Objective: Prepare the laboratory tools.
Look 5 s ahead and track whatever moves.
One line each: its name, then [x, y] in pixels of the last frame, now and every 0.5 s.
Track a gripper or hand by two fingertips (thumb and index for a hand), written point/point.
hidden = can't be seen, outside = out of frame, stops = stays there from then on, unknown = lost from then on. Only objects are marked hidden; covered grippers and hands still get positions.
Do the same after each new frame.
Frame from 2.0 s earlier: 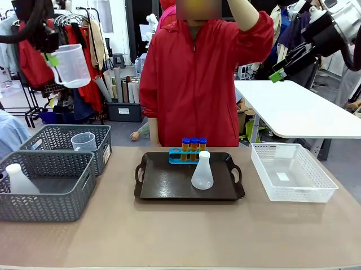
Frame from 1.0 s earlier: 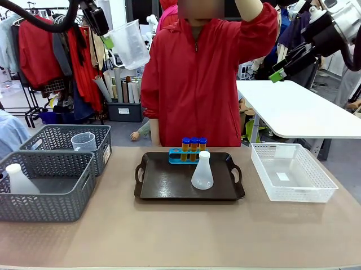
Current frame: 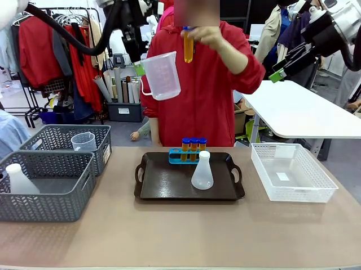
clear plastic measuring jug: [161, 76] [154, 83] [136, 86] [130, 88] [130, 89] [133, 92] [150, 115] [165, 138] [166, 152] [166, 152] [162, 152]
blue-capped test tube with orange liquid: [188, 44] [180, 100] [177, 132] [176, 150] stops
hand on the right: [182, 33]/[188, 34] [175, 92]/[181, 91] [171, 125]/[177, 124] [175, 141]/[177, 141] [200, 122]/[214, 128] [218, 142]/[223, 146] outside outside outside outside outside
robot's left gripper: [142, 76]/[142, 75] [135, 81]/[135, 80] [117, 83]/[117, 82] [110, 85]/[110, 84] [111, 86]/[111, 85] [114, 88]/[114, 87] [134, 109]/[134, 108] [147, 134]/[148, 132] [149, 150]/[149, 148] [149, 148]/[149, 146] [146, 150]/[146, 148]

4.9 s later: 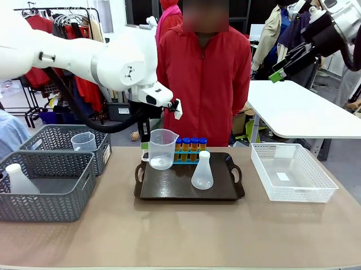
clear plastic measuring jug: [161, 149] [167, 162] [170, 170] [168, 174] stops
robot's left gripper: [145, 147]/[145, 145] [152, 162]/[152, 160] [156, 170]/[156, 168] [154, 173]/[154, 171] [153, 175]/[151, 168] [153, 174]/[149, 161] [152, 169]/[148, 156] [153, 169]/[149, 156] [153, 169]/[149, 156] [154, 169]/[149, 156] [143, 156]/[138, 144]

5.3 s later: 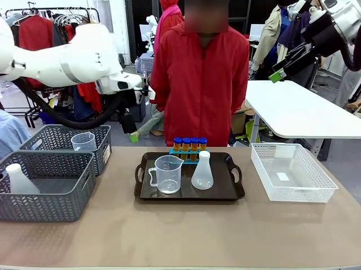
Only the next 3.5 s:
robot's left gripper: [135, 143]/[129, 134] [131, 124]/[125, 117] [132, 102]/[127, 94] [127, 87]/[123, 78] [123, 85]/[121, 75] [119, 85]/[118, 75] stops

